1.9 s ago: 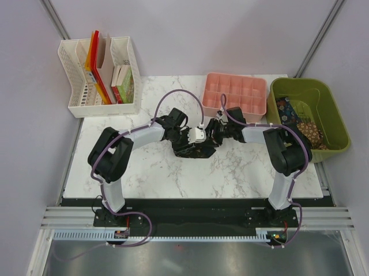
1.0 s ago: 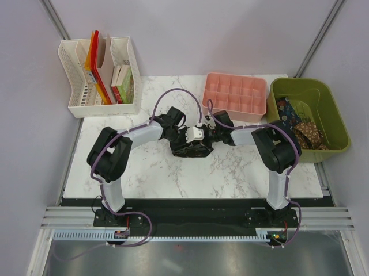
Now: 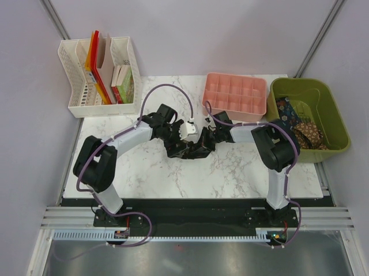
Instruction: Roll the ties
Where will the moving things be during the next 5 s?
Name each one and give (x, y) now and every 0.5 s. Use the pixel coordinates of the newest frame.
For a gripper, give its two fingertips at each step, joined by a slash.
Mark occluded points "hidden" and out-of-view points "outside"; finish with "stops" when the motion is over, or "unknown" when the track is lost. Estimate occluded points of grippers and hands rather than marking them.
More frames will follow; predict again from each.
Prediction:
robot's left gripper: (179, 140)/(182, 156) (184, 144)/(186, 159) (183, 147)/(185, 156) (184, 147)/(185, 155) (184, 147)/(185, 156) (181, 145)/(183, 158) (189, 141)/(190, 151) (191, 145)/(192, 152) stops
robot's right gripper: (193, 152)/(193, 152) (193, 152)/(193, 152) (193, 152)/(193, 152) (194, 151)/(194, 151) (195, 153)/(195, 153) (194, 153)/(194, 153) (194, 153)/(194, 153) (193, 153)/(193, 153) (195, 151)/(198, 153) (197, 147)/(202, 151) (196, 144)/(203, 150)

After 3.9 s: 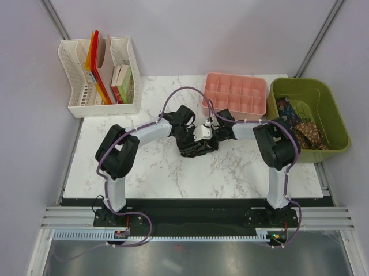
robot's left gripper: (189, 146)/(190, 153) (190, 146)/(190, 153) (190, 146)/(190, 153) (190, 146)/(191, 153) (191, 145)/(191, 153) (196, 143)/(197, 152) (195, 141)/(195, 154) (194, 147)/(194, 153) stops
robot's right gripper: (194, 151)/(196, 153) (197, 147)/(202, 151) (197, 144)/(203, 150) (197, 146)/(198, 147) (198, 148)/(198, 148) (201, 151)/(201, 151) (203, 151)/(203, 151) (203, 151)/(203, 151) (204, 144)/(211, 147) (203, 142)/(213, 150) (200, 143)/(208, 149)

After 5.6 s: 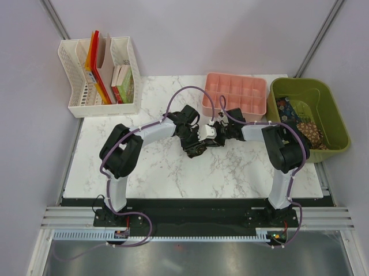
dark patterned tie: (197, 151) (198, 147) (200, 141) (215, 116) (243, 102) (255, 102) (259, 106) stops
robot's left gripper: (194, 148)/(194, 153) (190, 142)/(193, 156) (185, 128)/(191, 143) (179, 131)/(186, 145) (178, 133)/(186, 147) (177, 137)/(185, 150) (176, 138)/(185, 152) (176, 138)/(185, 151) (176, 138)/(185, 151) (176, 138)/(185, 152) (175, 132)/(184, 146)
robot's right gripper: (201, 145)/(201, 146) (202, 144)/(202, 144) (206, 137)/(206, 137) (217, 106)/(217, 106) (254, 86)/(254, 86) (263, 96)/(263, 96) (264, 97)/(264, 97) (262, 99)/(262, 99) (261, 101)/(261, 101) (260, 104)/(260, 104) (254, 102)/(260, 102)

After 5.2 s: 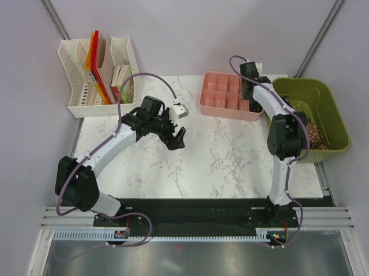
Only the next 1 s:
robot's left gripper: (175, 132)/(184, 146) (168, 121)/(178, 133) (140, 118)/(154, 124)
robot's right gripper: (250, 98)/(261, 98) (242, 76)/(262, 77) (251, 99)/(271, 100)

